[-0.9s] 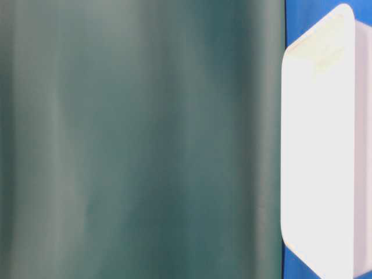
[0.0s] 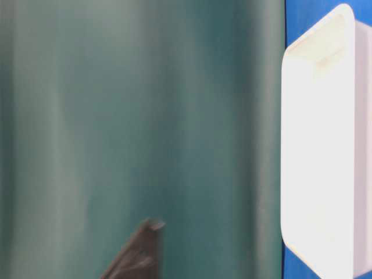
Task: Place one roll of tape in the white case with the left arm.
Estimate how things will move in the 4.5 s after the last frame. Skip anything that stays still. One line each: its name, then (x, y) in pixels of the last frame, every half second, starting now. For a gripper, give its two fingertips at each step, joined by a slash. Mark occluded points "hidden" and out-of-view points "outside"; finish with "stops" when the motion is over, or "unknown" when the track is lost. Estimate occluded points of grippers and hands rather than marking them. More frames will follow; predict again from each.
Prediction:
red tape roll: hidden hidden hidden (371, 134) (364, 137) (353, 142) (341, 147) (337, 149) stops
black robot gripper: (162, 225)/(149, 222) (342, 186)/(312, 169) outside outside outside outside (336, 155)/(334, 151) (266, 174)/(259, 167) (164, 218)/(154, 211) (112, 253)/(104, 251)

